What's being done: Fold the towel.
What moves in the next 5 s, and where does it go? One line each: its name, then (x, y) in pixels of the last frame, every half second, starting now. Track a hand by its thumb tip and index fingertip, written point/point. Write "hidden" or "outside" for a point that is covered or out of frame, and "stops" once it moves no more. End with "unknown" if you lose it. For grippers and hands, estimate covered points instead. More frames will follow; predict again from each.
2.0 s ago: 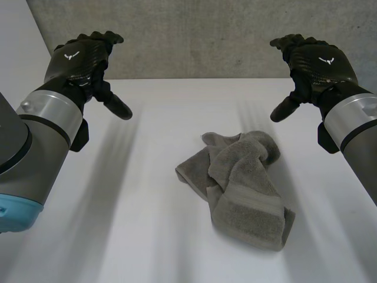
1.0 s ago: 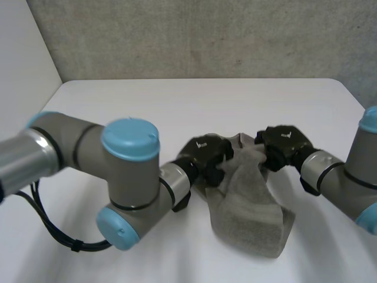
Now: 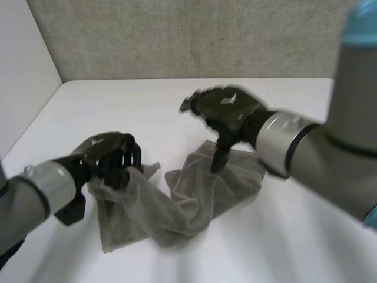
gray towel: (180, 199) (185, 208) (177, 210) (181, 191) (184, 173) (173, 122) (159, 62) (162, 127) (170, 161) (170, 161) (178, 109)
left hand: (124, 183)/(138, 168) (130, 248)/(152, 200) (127, 258)/(153, 197) (120, 229)/(140, 185) (113, 200)/(126, 173) (90, 130)/(97, 109) (62, 50)/(64, 32) (76, 104)/(79, 79) (63, 152)/(67, 126) (64, 155)/(70, 129) (32, 81)/(45, 44)
right hand: (215, 169)/(181, 110) (214, 166)/(183, 130) (211, 156)/(192, 141) (224, 162)/(200, 144) (237, 168)/(208, 147) (244, 95)/(220, 82) (250, 3)/(233, 0) (227, 138)/(205, 118) (249, 170)/(220, 140) (267, 193)/(246, 176) (325, 54)/(304, 32)

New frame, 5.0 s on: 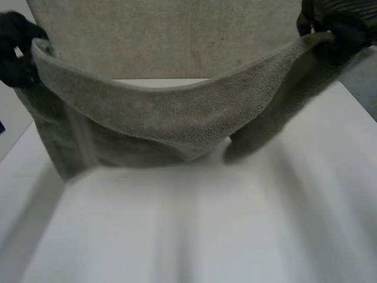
gray towel: (178, 109) (180, 149) (177, 21) (174, 137) (172, 146) (172, 146) (178, 146) (185, 146) (192, 147) (194, 150) (194, 153)
left hand: (32, 81)/(45, 44) (88, 106)/(97, 82) (56, 9)/(68, 0) (87, 144)/(95, 119) (90, 170)/(101, 140) (79, 171)/(94, 147) (82, 159)/(95, 137) (89, 143)/(98, 123) (95, 127)/(101, 108) (99, 133)/(106, 102) (101, 140)/(110, 99)
right hand: (325, 54)/(304, 32) (273, 78)/(257, 58) (280, 7)/(265, 0) (257, 157)/(240, 137) (260, 172)/(243, 153) (263, 171)/(247, 152) (267, 160)/(251, 142) (272, 146)/(256, 129) (276, 132)/(262, 116) (274, 136)/(255, 106) (257, 144)/(235, 106)

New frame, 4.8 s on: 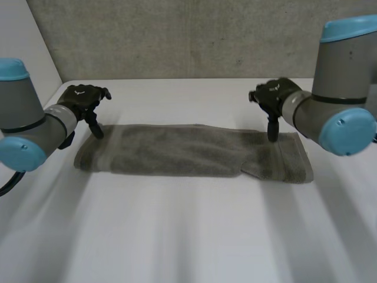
gray towel: (194, 152) (194, 155) (194, 158) (194, 161) (196, 160) (201, 160) (203, 160) (203, 160) (203, 160) (199, 160) (187, 161)
left hand: (101, 137)/(110, 98) (100, 144)/(110, 102) (100, 151)/(111, 105) (104, 157)/(116, 109) (116, 163)/(129, 114) (119, 170)/(133, 120) (120, 170)/(134, 120) (123, 168)/(136, 117) (127, 167)/(139, 114) (127, 161)/(138, 108) (127, 153)/(135, 99)
right hand: (273, 139)/(252, 100) (234, 152)/(211, 116) (196, 165)/(170, 132) (187, 171)/(160, 139) (247, 175)/(227, 147) (266, 186)/(247, 158) (274, 179)/(256, 148) (277, 174)/(261, 145) (270, 179)/(255, 153) (240, 178)/(222, 150) (206, 188)/(183, 155)

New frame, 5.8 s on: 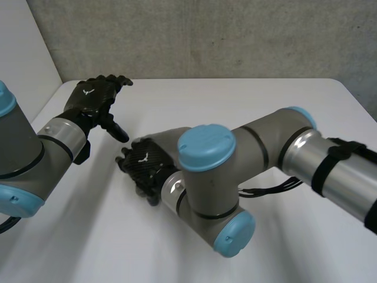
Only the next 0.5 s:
left hand: (126, 140)/(131, 84) (147, 176)/(154, 129)
right hand: (153, 203)/(120, 163) (192, 191)/(170, 149)

